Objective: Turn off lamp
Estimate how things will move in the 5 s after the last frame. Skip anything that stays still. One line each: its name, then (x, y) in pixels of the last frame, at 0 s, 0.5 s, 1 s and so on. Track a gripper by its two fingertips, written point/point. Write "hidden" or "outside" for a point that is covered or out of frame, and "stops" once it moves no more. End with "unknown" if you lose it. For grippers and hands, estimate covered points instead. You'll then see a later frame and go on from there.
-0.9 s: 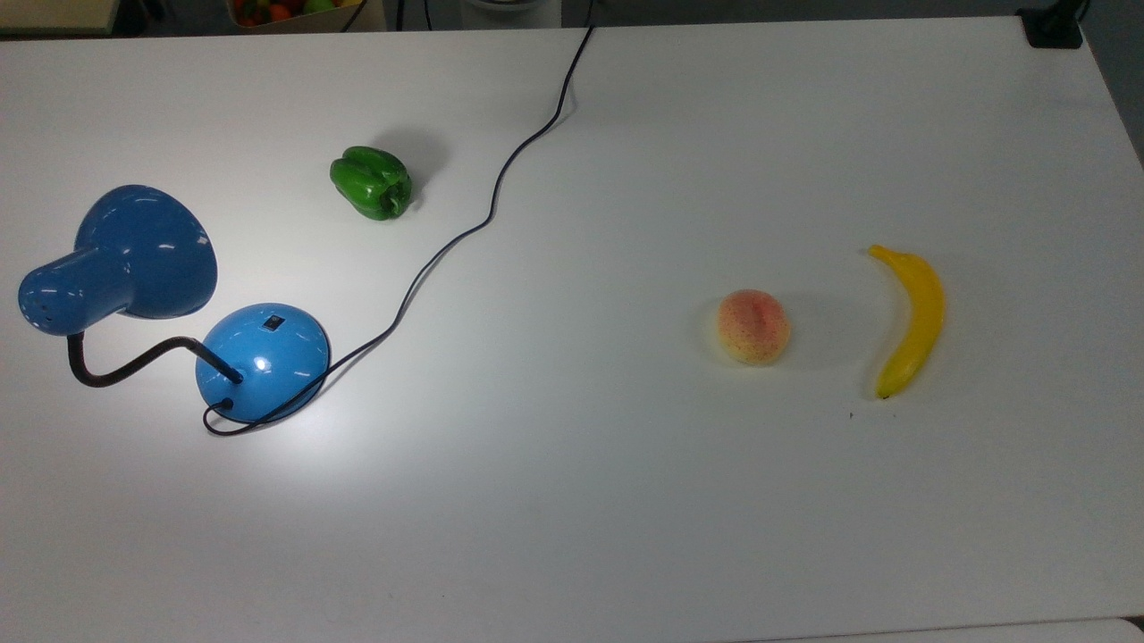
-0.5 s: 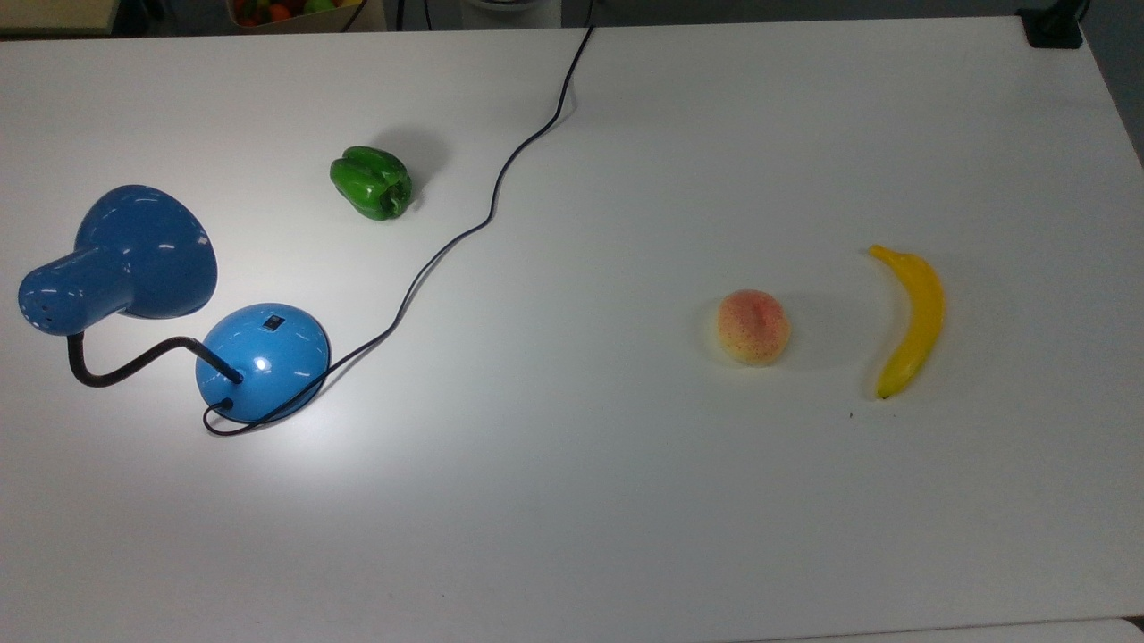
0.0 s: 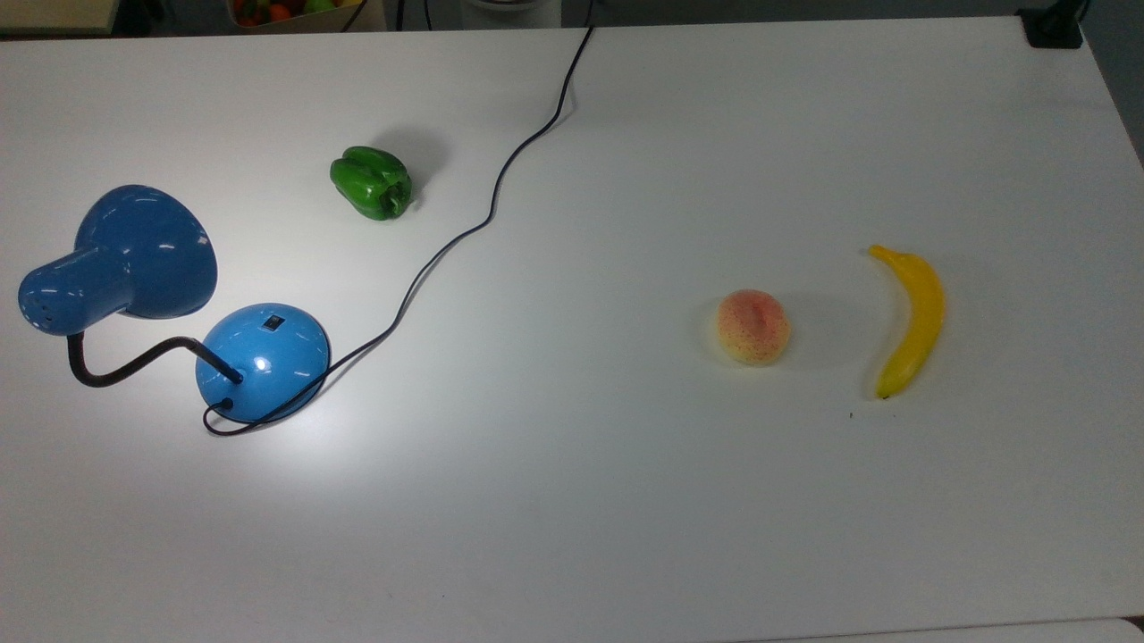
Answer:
black robot gripper: outside outside outside outside (395, 82)/(404, 84) (361, 143)/(370, 145) (322, 210)/(331, 212) (290, 258)/(297, 260) (266, 294)/(273, 296) (257, 309)/(265, 311) (256, 318)/(263, 320)

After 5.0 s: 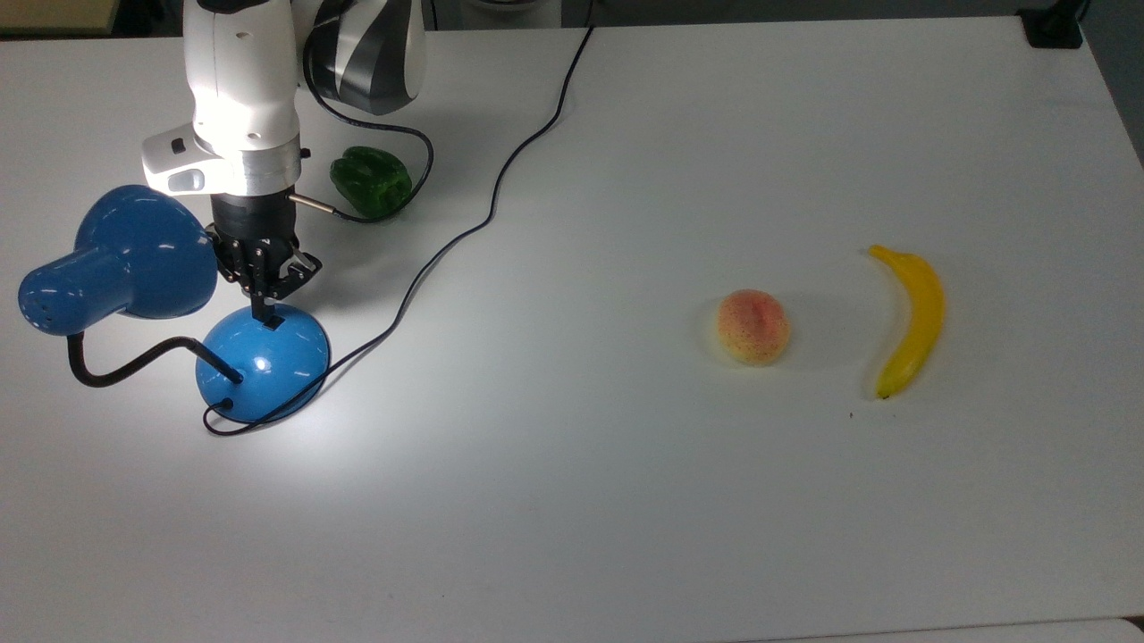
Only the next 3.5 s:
black robot gripper: (256, 318)/(263, 320) (261, 320)/(268, 322) (263, 321)/(271, 323) (274, 317)/(281, 319) (310, 274)/(317, 276) (356, 227)/(363, 229) (456, 139)/(465, 139) (499, 50)/(508, 50)

